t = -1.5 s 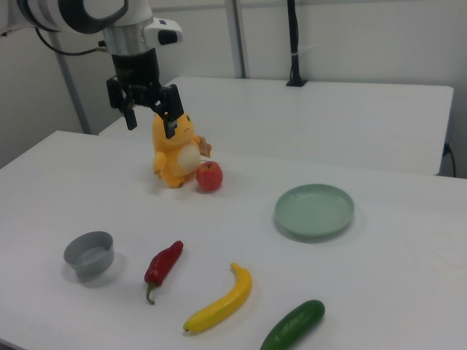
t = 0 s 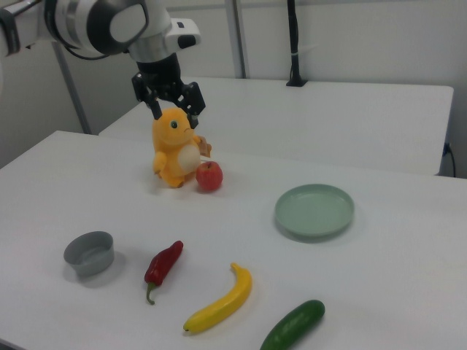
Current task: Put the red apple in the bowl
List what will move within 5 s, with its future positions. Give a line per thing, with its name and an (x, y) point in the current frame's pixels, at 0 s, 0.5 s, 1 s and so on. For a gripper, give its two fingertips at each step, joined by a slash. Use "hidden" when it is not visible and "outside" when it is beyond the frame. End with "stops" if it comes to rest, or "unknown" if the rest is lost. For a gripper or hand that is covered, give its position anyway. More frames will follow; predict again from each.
gripper: (194, 126)/(161, 118) (203, 126)/(170, 116) (202, 125)/(169, 115) (204, 122)/(173, 113) (217, 115)/(187, 108) (222, 139)/(193, 134) (219, 154)/(191, 150) (219, 162)/(191, 160) (221, 165)/(194, 164) (222, 167)/(197, 166) (222, 170)/(201, 171)

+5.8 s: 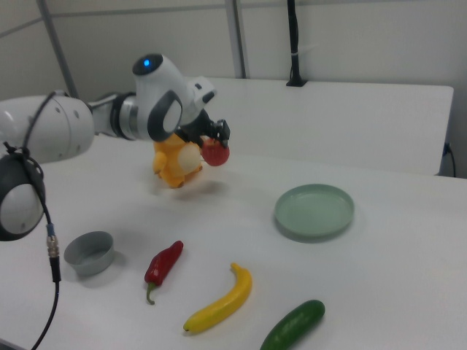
red apple: (215, 152) (185, 154) (155, 157) (141, 159) (142, 160) (132, 165) (121, 170) (105, 190) (92, 208) (93, 219) (93, 231)
gripper: (226, 146)/(206, 148) (203, 132)/(180, 133) (160, 149)/(136, 148) (158, 151)/(132, 149) (158, 152)/(131, 153) (158, 153)/(130, 155) (139, 161)/(112, 163) (117, 183)/(92, 186) (104, 199)/(77, 202) (105, 215)/(79, 219) (108, 225)/(82, 228)

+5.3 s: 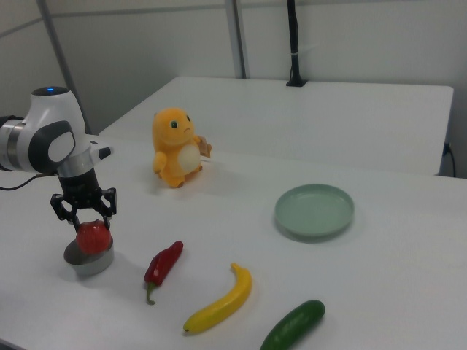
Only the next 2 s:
red apple: (93, 238) (92, 243) (90, 247) (88, 252) (88, 252)
gripper: (108, 227)/(82, 231) (111, 224)/(75, 228) (119, 198)/(83, 199) (137, 147)/(98, 144) (150, 136)/(114, 128)

